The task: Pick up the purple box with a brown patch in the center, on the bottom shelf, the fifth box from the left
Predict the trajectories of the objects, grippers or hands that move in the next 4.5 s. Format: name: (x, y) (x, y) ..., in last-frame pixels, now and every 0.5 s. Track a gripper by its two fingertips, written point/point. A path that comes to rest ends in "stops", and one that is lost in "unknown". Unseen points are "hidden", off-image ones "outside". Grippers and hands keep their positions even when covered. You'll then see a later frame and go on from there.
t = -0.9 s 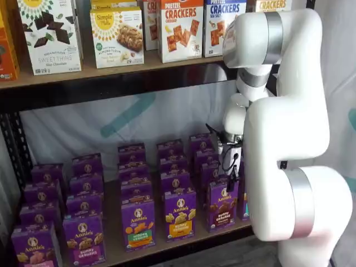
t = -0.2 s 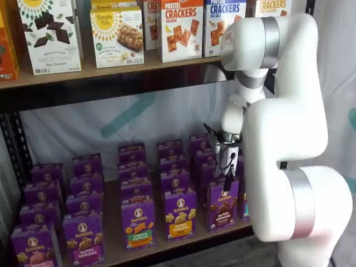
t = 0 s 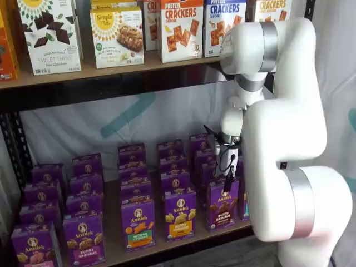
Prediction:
purple Annie's box with brown patch: (223, 204) (223, 204) (223, 204) (223, 204) (223, 204) (223, 204) (223, 204) (225, 205) (227, 208) (229, 214)
robot gripper: (226, 192)/(223, 187) (226, 195)/(221, 186) (226, 199)/(220, 188) (225, 199)/(220, 190) (224, 199)/(221, 193) (224, 199)/(221, 194) (224, 199)/(221, 193) (225, 199)/(222, 193) (227, 200)/(224, 194) (229, 206)/(226, 200)

